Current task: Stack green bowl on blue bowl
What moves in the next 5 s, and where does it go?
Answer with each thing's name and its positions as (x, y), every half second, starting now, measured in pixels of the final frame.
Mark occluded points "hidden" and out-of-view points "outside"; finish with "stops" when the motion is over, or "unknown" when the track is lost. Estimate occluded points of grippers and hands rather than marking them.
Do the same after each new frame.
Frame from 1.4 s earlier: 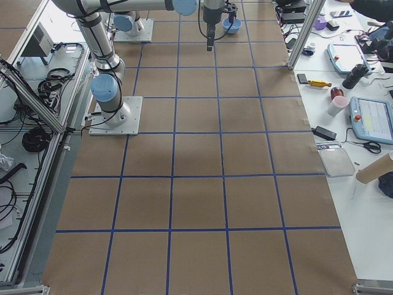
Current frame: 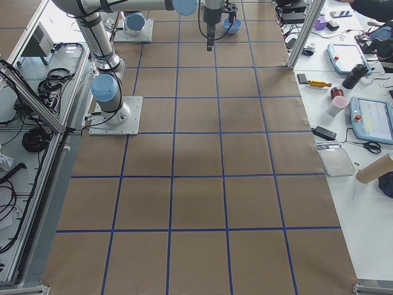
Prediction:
green bowl: hidden hidden hidden hidden hidden hidden hidden (230, 3) (233, 12) (233, 15) (232, 19)

